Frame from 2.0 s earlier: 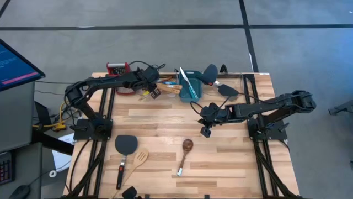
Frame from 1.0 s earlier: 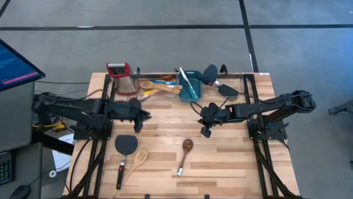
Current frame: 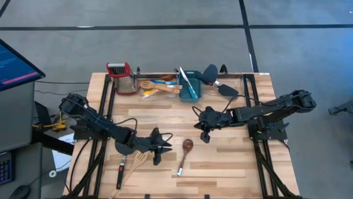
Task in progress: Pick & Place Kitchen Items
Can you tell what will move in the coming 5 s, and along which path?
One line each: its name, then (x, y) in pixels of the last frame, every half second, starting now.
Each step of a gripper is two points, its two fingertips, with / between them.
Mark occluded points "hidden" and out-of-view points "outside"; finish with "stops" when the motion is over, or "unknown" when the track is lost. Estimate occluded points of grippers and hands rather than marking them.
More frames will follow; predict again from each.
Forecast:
dark brown wooden spoon: (185, 155) (185, 155) (185, 155) (185, 155) (185, 155) (185, 155) (185, 155) (185, 155) (185, 154) (186, 149) (186, 144)
robot's right gripper: (194, 126)/(194, 126) (193, 130)/(193, 130) (193, 129)/(193, 129) (193, 129)/(193, 129) (192, 128)/(192, 128) (191, 123)/(191, 123) (193, 137)/(193, 137) (194, 149)/(194, 149) (186, 146)/(186, 146) (187, 143)/(187, 143) (190, 134)/(190, 134)

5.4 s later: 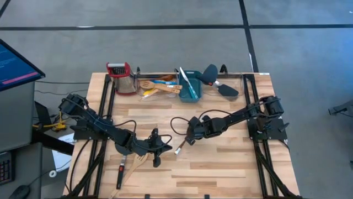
dark brown wooden spoon: (187, 140) (191, 131) (193, 130) (192, 130) (191, 131) (190, 131) (189, 132) stops
robot's left gripper: (172, 148)/(172, 148) (172, 148)/(172, 149) (173, 145)/(173, 145) (175, 142)/(175, 142) (176, 148)/(176, 148) (181, 157)/(181, 158) (178, 138)/(178, 138) (179, 137)/(179, 139) (175, 133)/(178, 139) (178, 130)/(182, 138) (179, 132)/(183, 140)
robot's right gripper: (193, 130)/(193, 130) (204, 123)/(204, 123) (202, 123)/(202, 123) (201, 124)/(201, 124) (198, 124)/(198, 124) stops

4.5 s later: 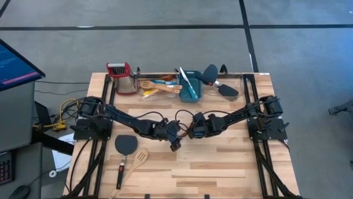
dark brown wooden spoon: (187, 132) (187, 132) (187, 132) (187, 132) (187, 131) (187, 131) (187, 132) (187, 132) (187, 131) (188, 129) (183, 115)
robot's left gripper: (178, 130)/(182, 138) (179, 132)/(183, 140) (180, 133)/(183, 139) (181, 134)/(183, 139) (182, 135)/(183, 137) (182, 136)/(182, 137) (182, 137)/(182, 137) (181, 136)/(182, 137) (181, 135)/(182, 137) (182, 135)/(182, 136) (184, 122)/(184, 123)
robot's right gripper: (196, 124)/(196, 124) (196, 124)/(196, 124) (196, 124)/(196, 124) (196, 124)/(196, 124) (196, 124)/(196, 124) (196, 124)/(196, 124) (192, 125)/(192, 125) (196, 118)/(196, 118) (213, 128)/(213, 128) (210, 139)/(210, 139) (211, 139)/(211, 139)

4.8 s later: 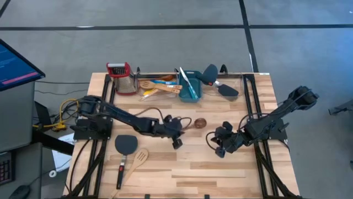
dark brown wooden spoon: (189, 127) (173, 99) (161, 77) (156, 77) (156, 82) (156, 84) (157, 81) stops
robot's left gripper: (184, 131)/(184, 132) (169, 100)/(170, 101) (157, 83)/(157, 84) (153, 80)/(154, 81) (155, 86)/(156, 86) (155, 85)/(156, 86) (155, 82)/(157, 84) (156, 81)/(158, 82) (159, 118)/(159, 120) (158, 128)/(158, 130) (153, 144)/(153, 144)
robot's right gripper: (211, 139)/(211, 139) (211, 139)/(211, 139) (210, 139)/(210, 139) (208, 135)/(208, 135) (206, 135)/(206, 135) (207, 135)/(207, 135) (207, 135)/(207, 135) (207, 135)/(207, 135) (207, 135)/(207, 135) (207, 135)/(207, 135) (204, 135)/(204, 135)

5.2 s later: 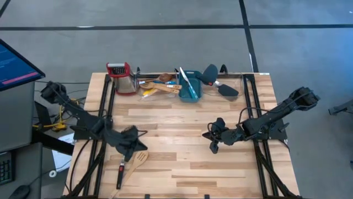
wide black spatula: (124, 158) (124, 158) (124, 158) (124, 157) (124, 156) (124, 156) (125, 156) (124, 158) (124, 158) (125, 157) (129, 153)
light wooden slotted spoon: (132, 170) (132, 170) (132, 170) (132, 170) (131, 170) (131, 170) (131, 170) (132, 170) (132, 170) (136, 168) (155, 153)
robot's left gripper: (148, 148)/(148, 148) (130, 152)/(130, 152) (125, 152)/(125, 152) (129, 146)/(129, 146) (135, 138)/(135, 138) (136, 137)/(136, 137) (137, 139)/(137, 139) (118, 153)/(118, 153) (116, 165)/(116, 165) (122, 161)/(122, 161) (130, 152)/(130, 152)
robot's right gripper: (202, 135)/(202, 135) (203, 135)/(203, 135) (203, 135)/(203, 135) (203, 135)/(203, 135) (203, 135)/(203, 135) (192, 146)/(192, 146) (181, 150)/(181, 150) (184, 150)/(184, 150) stops

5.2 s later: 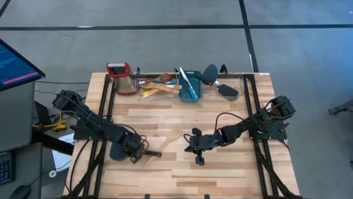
wide black spatula: (131, 151) (135, 145) (136, 143) (137, 143) (137, 142) (138, 142) (142, 142) (145, 143) (151, 143) (159, 142) (162, 140)
light wooden slotted spoon: (163, 147) (162, 122) (159, 117) stops
robot's left gripper: (133, 151)/(133, 151) (141, 141)/(141, 141) (147, 138)/(147, 138) (128, 153)/(128, 153) (114, 163)/(114, 163) (111, 152)/(111, 152) (121, 149)/(121, 149) (136, 144)/(136, 144) (147, 144)/(147, 144) (158, 139)/(158, 139) (165, 136)/(165, 136)

